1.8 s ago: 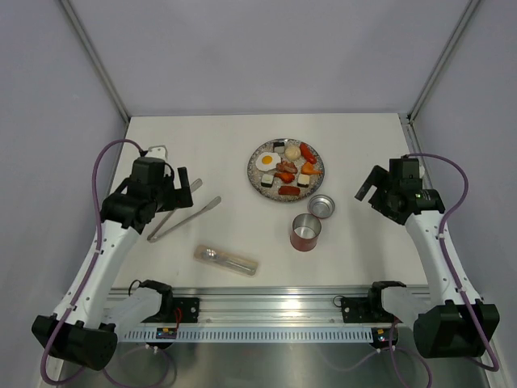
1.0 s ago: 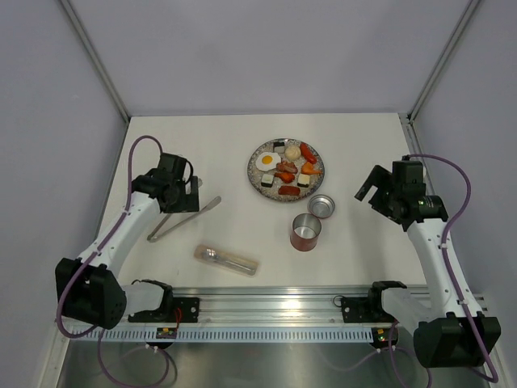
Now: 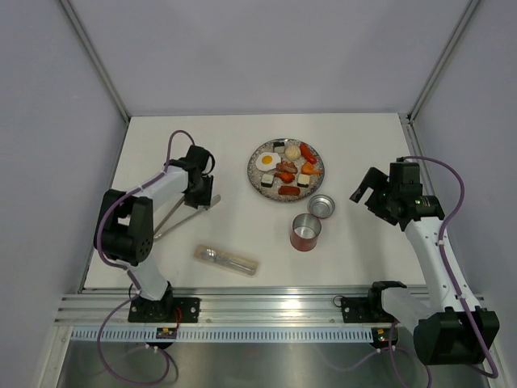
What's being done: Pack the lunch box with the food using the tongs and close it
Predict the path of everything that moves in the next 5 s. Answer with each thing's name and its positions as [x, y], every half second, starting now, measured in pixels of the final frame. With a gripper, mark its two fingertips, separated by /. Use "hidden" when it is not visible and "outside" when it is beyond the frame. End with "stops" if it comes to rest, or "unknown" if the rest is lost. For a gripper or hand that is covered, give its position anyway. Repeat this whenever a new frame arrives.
metal tongs: [183, 211] [183, 205] [183, 204] [183, 204] [186, 193] [187, 179] [187, 176] [187, 176] [187, 176] [187, 176] [194, 178]
robot's left gripper: [199, 207]/[207, 208] [204, 180]/[215, 181] [173, 174]/[201, 174] [158, 210]/[182, 208] [173, 205]/[175, 205] [173, 187]/[183, 186] [166, 178]/[193, 175] [171, 193]/[197, 191] [173, 192]/[197, 188] [177, 183]/[195, 181] [181, 180]/[187, 180]

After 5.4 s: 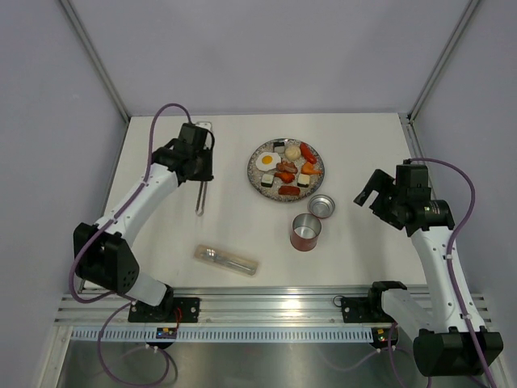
metal tongs: [204, 179] [213, 191] [222, 188] [238, 185] [252, 182] [259, 182] [260, 184] [260, 187] [258, 189] [257, 193] [270, 221]
sushi roll piece with greenish filling: [267, 180] [267, 180] [267, 180] [267, 180] [267, 180] [267, 180] hidden hidden hidden [276, 182] [298, 210]
robot's left gripper: [202, 175]/[208, 176] [210, 190]/[220, 192] [215, 191]/[225, 193] [232, 182]/[244, 185] [245, 185]/[256, 188] [250, 185]/[264, 189] [250, 184]/[265, 190] [250, 188]/[264, 193] [250, 189]/[259, 193] [253, 185]/[263, 189] [266, 218]/[274, 225]

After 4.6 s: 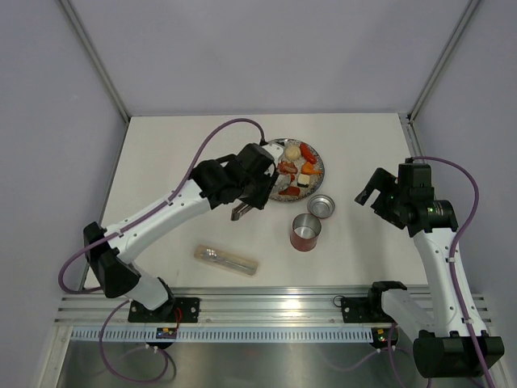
metal tongs: [259, 199] [274, 229] [279, 232] [282, 226] [285, 202] [289, 177] [295, 169] [294, 170] [296, 174] [296, 180] [296, 182]
sushi roll piece with greenish filling: [282, 183] [304, 220] [306, 227] stops
robot's left gripper: [257, 195]/[266, 200] [270, 227]/[277, 234] [273, 232]/[282, 241] [276, 228]/[287, 238] [292, 201]/[299, 206] [289, 177]/[298, 179] [290, 169]/[300, 170] [288, 172]/[299, 174] [286, 178]/[298, 182] [285, 183]/[300, 189] [285, 183]/[300, 189]

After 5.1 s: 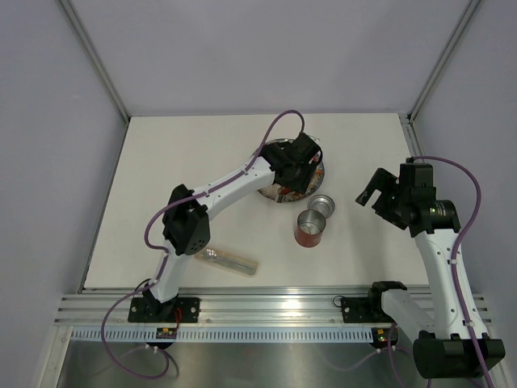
metal tongs: [296, 182] [296, 187] [296, 188] [292, 189] [286, 188] [278, 206] [284, 223] [285, 221] [285, 219] [281, 211] [276, 190]
sushi roll piece: hidden hidden hidden hidden hidden [302, 188] [311, 211] [312, 217] [313, 224] [314, 230] [314, 230]
robot's left gripper: [285, 183]/[300, 189] [284, 188]/[298, 195] [285, 191]/[298, 197] [284, 192]/[294, 196] [276, 185]/[285, 189] [275, 209]/[285, 216] [280, 226]/[289, 233] [280, 228]/[291, 237] [281, 228]/[291, 237] [283, 211]/[287, 214] [268, 183]/[276, 185]

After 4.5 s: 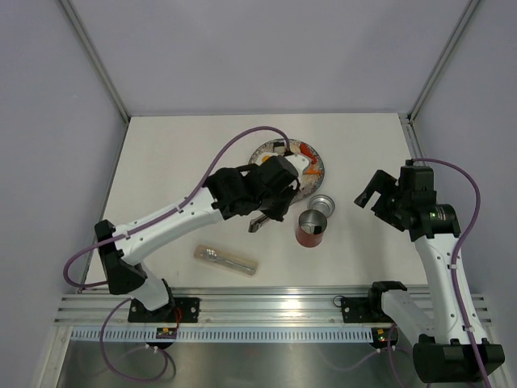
metal tongs: [279, 207] [276, 189] [273, 171] [270, 168] [269, 167] [270, 169] [271, 168] [271, 170] [271, 172] [268, 169] [264, 165]
robot's left gripper: [281, 207]/[286, 210] [268, 184]/[277, 186] [266, 176]/[279, 178] [265, 176]/[278, 177] [263, 176]/[277, 177] [265, 178]/[278, 178] [268, 179]/[279, 179] [271, 179]/[277, 178] [273, 178]/[277, 177] [271, 171]/[275, 170] [263, 168]/[268, 168]

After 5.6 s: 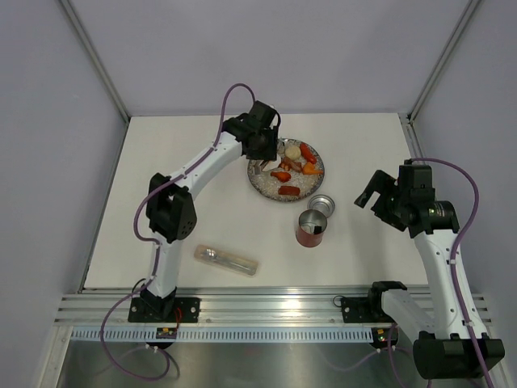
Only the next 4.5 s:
metal tongs: [269, 152] [272, 151] [272, 152] [272, 154] [270, 152] [267, 150] [271, 177] [284, 224] [287, 227] [289, 226]
sushi roll piece: [279, 147] hidden hidden hidden hidden [276, 138] [288, 162] [311, 214] [314, 218] [315, 219]
robot's left gripper: [261, 158]/[273, 159] [264, 156]/[278, 156] [263, 159]/[277, 159] [265, 159]/[277, 159] [265, 157]/[275, 157] [262, 152]/[271, 152] [271, 178]/[281, 182] [282, 227]/[290, 234] [283, 227]/[291, 234] [282, 226]/[295, 235]

